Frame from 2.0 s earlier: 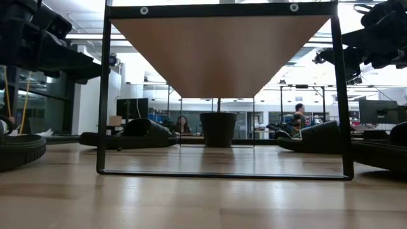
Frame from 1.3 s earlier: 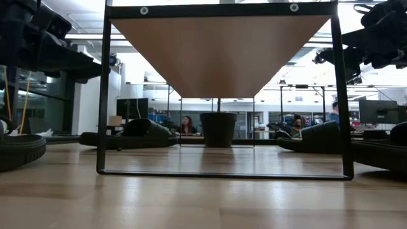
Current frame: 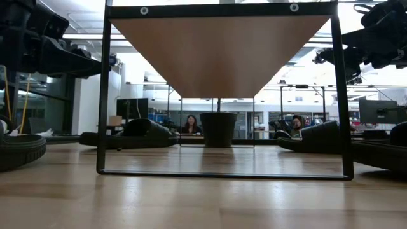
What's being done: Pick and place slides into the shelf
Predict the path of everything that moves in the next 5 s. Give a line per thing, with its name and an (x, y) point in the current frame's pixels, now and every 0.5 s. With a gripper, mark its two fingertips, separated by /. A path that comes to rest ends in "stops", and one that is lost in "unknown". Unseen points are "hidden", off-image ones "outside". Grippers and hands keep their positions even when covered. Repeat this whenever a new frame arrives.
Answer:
robot's left gripper: (113, 64)/(98, 61) (111, 65)/(96, 57) (117, 59)/(109, 52) (117, 63)/(112, 56) (115, 63)/(115, 68) (115, 70)/(116, 79) (119, 73)/(122, 84) (125, 88)/(127, 97) (137, 104)/(137, 114) (149, 118)/(149, 131) (148, 110)/(151, 123)
robot's right gripper: (335, 42)/(320, 57) (333, 43)/(319, 57) (321, 49)/(314, 61) (316, 52)/(313, 59) (316, 49)/(313, 58) (316, 47)/(313, 57) (316, 46)/(313, 55) (315, 48)/(313, 57) (315, 48)/(313, 57) (315, 52)/(313, 61) (315, 55)/(313, 65)

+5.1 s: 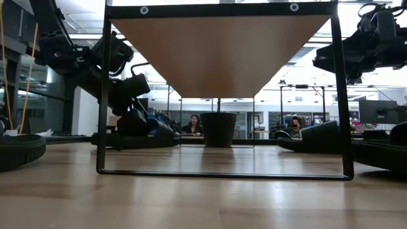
black slide sandal: (137, 135) (137, 135) (137, 134) (137, 133) (139, 118) (132, 93) (126, 56) (122, 17) (132, 1) (146, 0) hidden
robot's left gripper: (148, 110)/(151, 123) (149, 112)/(150, 120) (148, 117)/(149, 118) (145, 116)/(145, 116) (145, 102)/(145, 103) (140, 78)/(140, 78) (139, 56)/(138, 55) (142, 17)/(141, 15) outside outside outside
robot's right gripper: (315, 55)/(313, 65) (315, 55)/(313, 65) (315, 55)/(313, 65) (315, 54)/(313, 65) (315, 53)/(313, 67) (317, 47)/(313, 62) (321, 33)/(314, 49) (323, 22)/(313, 38) (306, 9)/(298, 23) outside outside

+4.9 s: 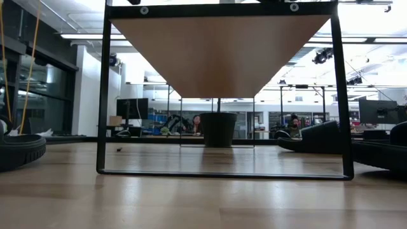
black slide sandal: hidden hidden hidden (184, 0) hidden (178, 0) (181, 16) (200, 18) (207, 29) (226, 23) (243, 19)
robot's right gripper: outside outside outside outside outside outside (207, 6)/(207, 7) (224, 6)/(223, 6) (231, 22)/(230, 21) (231, 32)/(230, 31) (258, 12)/(257, 11)

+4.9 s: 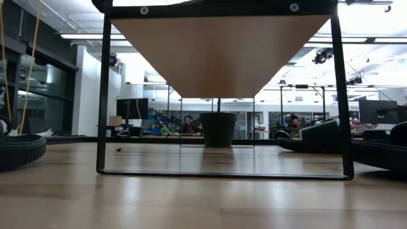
black slide sandal: (242, 18) (251, 26) hidden hidden hidden (247, 66) (245, 69) (244, 73) (241, 77) (240, 78) (239, 80)
robot's right gripper: (252, 16)/(251, 15) (263, 26)/(262, 24) (256, 44)/(255, 42) (249, 62)/(249, 60) (249, 67)/(249, 66) (251, 73)/(250, 71) (252, 76)/(250, 73) (254, 83)/(251, 77) (257, 90)/(253, 82) (259, 93)/(255, 85) (260, 94)/(256, 86)

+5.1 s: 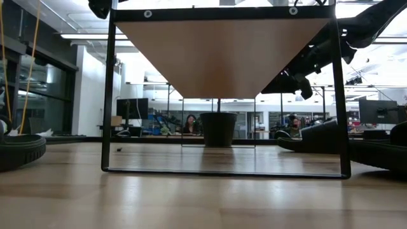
robot's left gripper: outside outside outside outside outside outside outside outside (43, 0)/outside outside outside
robot's right gripper: (260, 93)/(257, 85) (265, 91)/(260, 83) (268, 98)/(263, 87) (278, 104)/(272, 94) (289, 88)/(284, 86) (287, 73)/(281, 79) (294, 75)/(286, 83) (299, 69)/(289, 81) (302, 65)/(292, 79) (305, 51)/(292, 69) (305, 51)/(292, 69)

